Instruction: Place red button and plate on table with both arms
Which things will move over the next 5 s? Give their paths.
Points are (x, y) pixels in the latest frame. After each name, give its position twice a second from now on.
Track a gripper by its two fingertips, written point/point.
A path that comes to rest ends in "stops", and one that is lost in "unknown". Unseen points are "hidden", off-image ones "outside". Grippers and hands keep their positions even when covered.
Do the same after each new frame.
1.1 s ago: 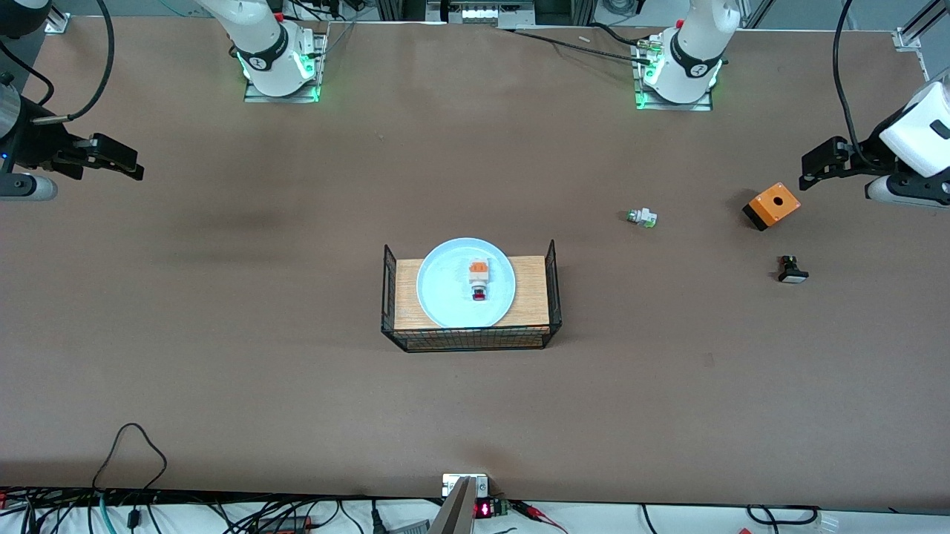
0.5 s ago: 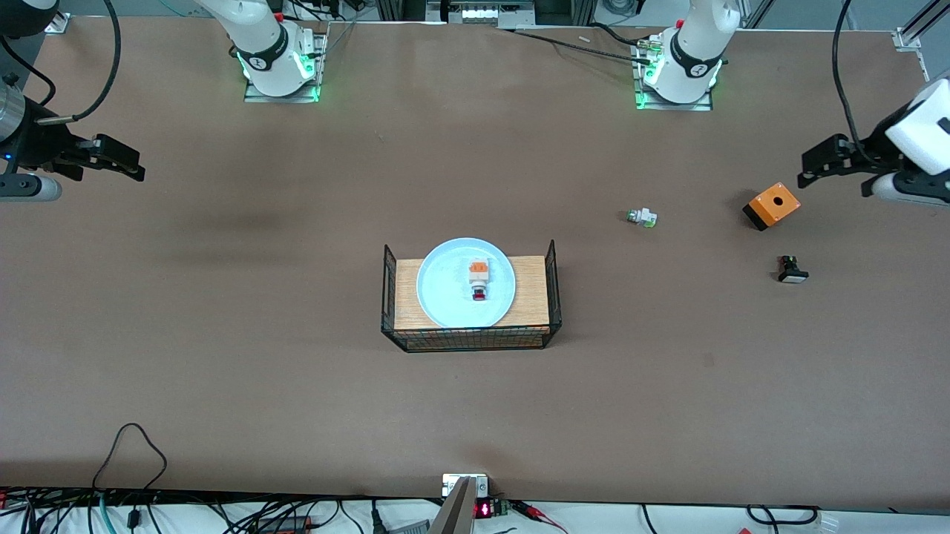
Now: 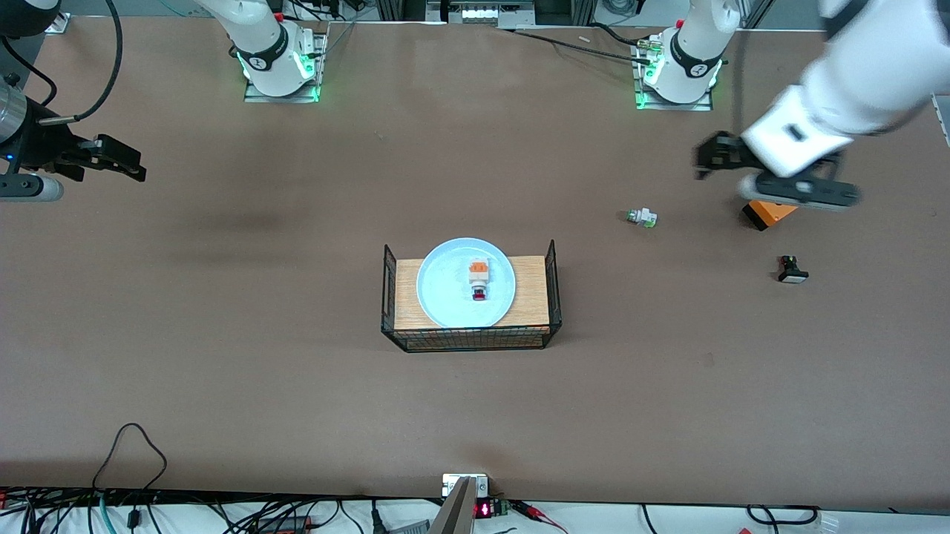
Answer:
red push button: (478, 280) (478, 280) (478, 280) (478, 280) (478, 280) (478, 279) (556, 227) hidden hidden (695, 289) (695, 289)
robot's left gripper: (699, 175)/(756, 183) (560, 195)/(613, 195) (480, 232)/(530, 234) (458, 266)/(506, 270) (450, 274)/(492, 277) (464, 276)/(483, 277) (532, 230)/(555, 227) (668, 238)/(693, 241) (706, 280)/(726, 285) (690, 290)/(706, 295) (683, 288)/(713, 297)
robot's right gripper: (84, 176)/(141, 176) (85, 176)/(141, 176) (85, 176)/(142, 176) (86, 178)/(142, 179) (89, 183)/(146, 184) (91, 189)/(147, 189) (143, 185)/(195, 190) (317, 195)/(362, 214) (403, 228)/(429, 262) (421, 244)/(443, 277) (435, 256)/(441, 264)

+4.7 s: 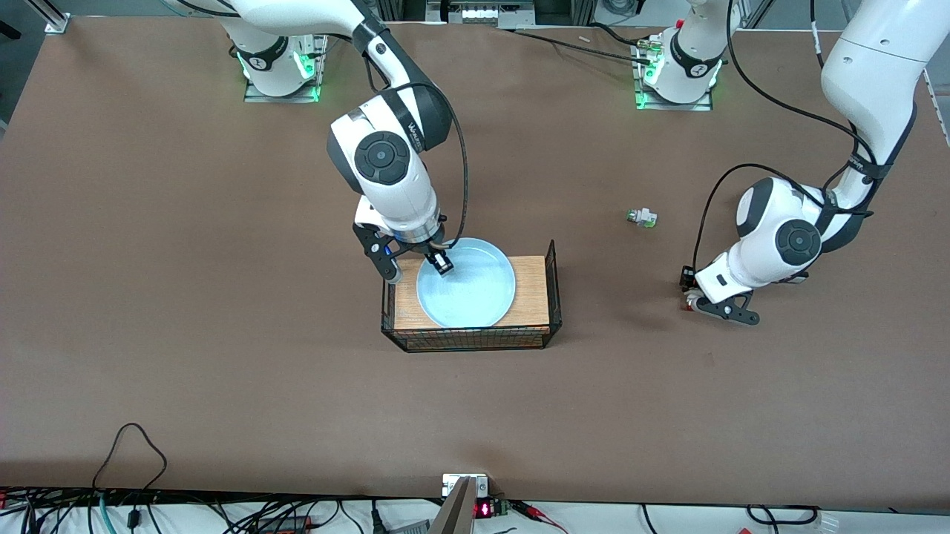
light blue plate: (466, 283) (473, 286) (464, 269) (445, 258) (341, 278) (270, 270) (273, 267) (269, 265) stops
robot's left gripper: (685, 288)/(703, 293) (689, 284)/(730, 295) (719, 250)/(774, 259) (753, 243)/(810, 247) (777, 228)/(833, 228) (778, 205)/(837, 210) (782, 206)/(842, 211) (783, 215)/(843, 221) stops
robot's right gripper: (429, 248)/(444, 271) (441, 257)/(442, 259) (440, 237)/(440, 238) (404, 222)/(405, 222) (295, 254)/(296, 255) (220, 263)/(221, 263) (228, 268)/(229, 268) (219, 265)/(223, 265) (198, 268)/(230, 266) (176, 250)/(221, 248) (78, 207)/(134, 208)

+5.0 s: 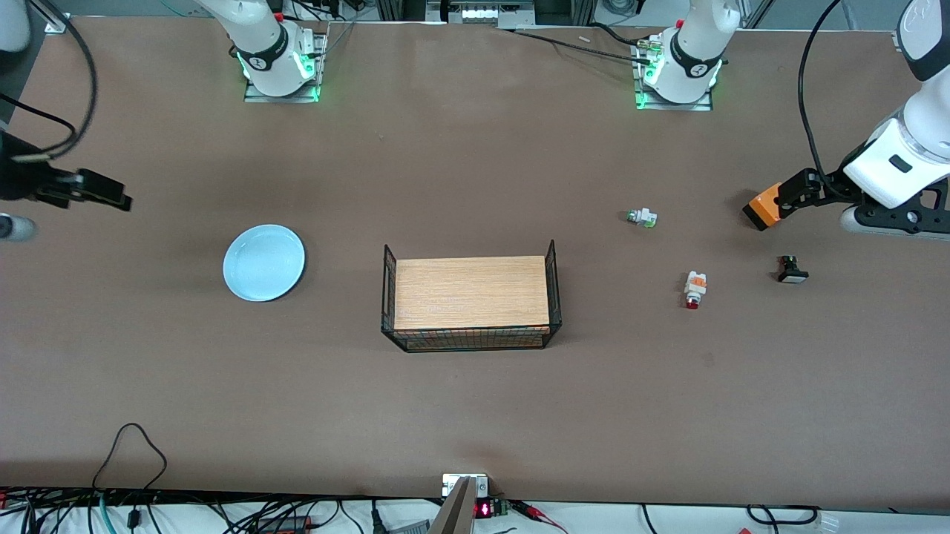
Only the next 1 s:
robot's right gripper: (74, 205)/(131, 207) (63, 188)/(118, 192) (63, 175)/(120, 177)

